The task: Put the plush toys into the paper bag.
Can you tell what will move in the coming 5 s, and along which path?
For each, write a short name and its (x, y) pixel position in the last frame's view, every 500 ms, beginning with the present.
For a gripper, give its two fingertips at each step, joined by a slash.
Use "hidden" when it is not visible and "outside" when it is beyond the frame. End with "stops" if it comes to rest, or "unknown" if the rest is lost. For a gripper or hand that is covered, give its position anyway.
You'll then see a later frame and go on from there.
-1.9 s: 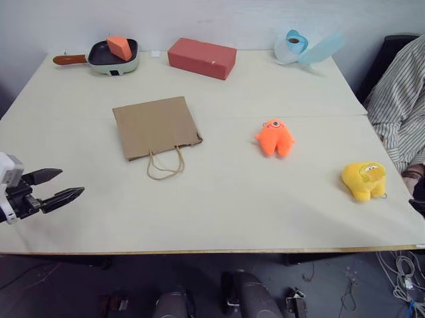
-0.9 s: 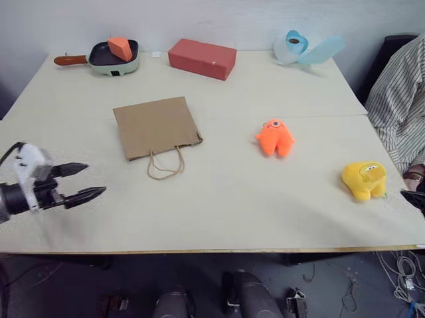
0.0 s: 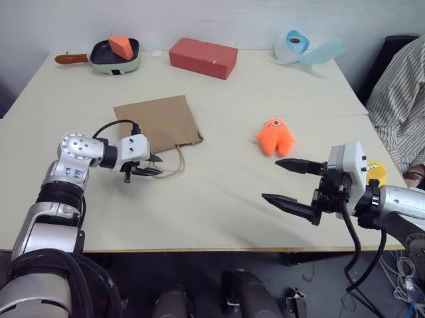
brown paper bag: (157, 129) (171, 135) (196, 164) (191, 168) (189, 177) (188, 185) (188, 180) (190, 170) (203, 172) stops
orange plush toy: (275, 138) (274, 136) (272, 136) (269, 136) (269, 136) (269, 136) (266, 135) (268, 136) (270, 135) (269, 135) (266, 132)
yellow plush toy: (365, 180) (364, 179) (361, 177) (358, 175) (358, 176) (358, 175) (354, 173) (356, 174) (359, 175) (357, 176) (355, 172)
left gripper: (163, 161)/(163, 172) (178, 144)/(178, 146) (214, 134)/(214, 136) (225, 133)/(225, 136) (222, 113)/(223, 115) (241, 129)/(242, 131) (242, 125)/(242, 128) (230, 95)/(231, 98) (229, 121)/(229, 124) (224, 139)/(224, 141) (220, 138)/(220, 141)
right gripper: (275, 162)/(261, 194) (273, 159)/(259, 190) (224, 160)/(218, 168) (193, 165)/(190, 172) (191, 173)/(188, 183) (189, 189)/(190, 198) (185, 179)/(184, 189) (183, 170)/(181, 178) (221, 173)/(220, 176) (280, 132)/(264, 136) (272, 127)/(265, 130)

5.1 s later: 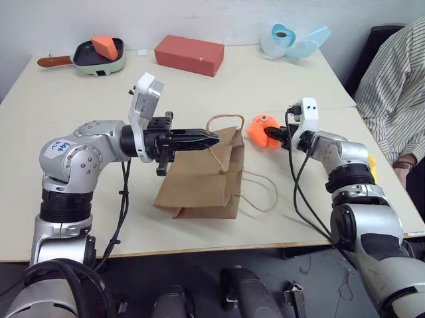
brown paper bag: (203, 176) (204, 173) (200, 176) (185, 176) (187, 177) (190, 177) (193, 177) (188, 178) (182, 179) stops
orange plush toy: (266, 131) (255, 155) (242, 182) hidden hidden (210, 180) (211, 180) (208, 179) hidden hidden hidden
yellow plush toy: (355, 172) (358, 175) (361, 175) (360, 175) (361, 175) (360, 175) (353, 173) (297, 160) (214, 159) (205, 161) (206, 160)
left gripper: (219, 137)/(220, 140) (220, 135)/(220, 138) (223, 132)/(223, 135) (229, 135)/(229, 137) (225, 133)/(225, 135) (221, 133)/(221, 136) (219, 133)/(219, 136) (218, 130)/(218, 132) (222, 127)/(222, 130) (216, 125)/(216, 128) (214, 123)/(214, 126)
right gripper: (267, 128)/(264, 131) (256, 149)/(253, 153) (231, 171)/(228, 177) (192, 165)/(190, 172) (218, 170)/(215, 186) (329, 163)/(322, 170) (350, 164)/(347, 167) (294, 154)/(291, 158) (208, 157)/(206, 162) (226, 152)/(213, 160) (242, 164)/(230, 171)

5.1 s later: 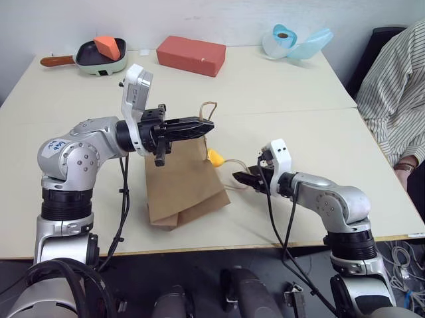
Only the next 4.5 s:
brown paper bag: (185, 181) (203, 164) (228, 152) (243, 151) (248, 151) (253, 152) (252, 151) (252, 147) (257, 154) (242, 171)
orange plush toy: hidden (227, 156) (233, 156) (242, 156) (250, 158) (254, 159) (248, 156) (243, 150) hidden hidden
yellow plush toy: (205, 159) (221, 140) (240, 130) (251, 132) (258, 133) (262, 134) (259, 133) (261, 130) (272, 140) (264, 167)
left gripper: (214, 123)/(214, 126) (213, 116)/(213, 118) (214, 106)/(214, 108) (208, 101)/(212, 108) (188, 120)/(199, 144) (207, 152)/(218, 180) (225, 156)/(237, 183) (224, 152)/(238, 171) (227, 156)/(230, 159) (208, 162)/(211, 167)
right gripper: (244, 168)/(232, 174) (264, 131)/(262, 133) (273, 109)/(271, 111) (273, 113)/(269, 117) (319, 112)/(311, 120) (339, 139)/(337, 148) (250, 175)/(249, 177) (238, 177)/(237, 179) (277, 183)/(275, 187) (358, 185)/(351, 208)

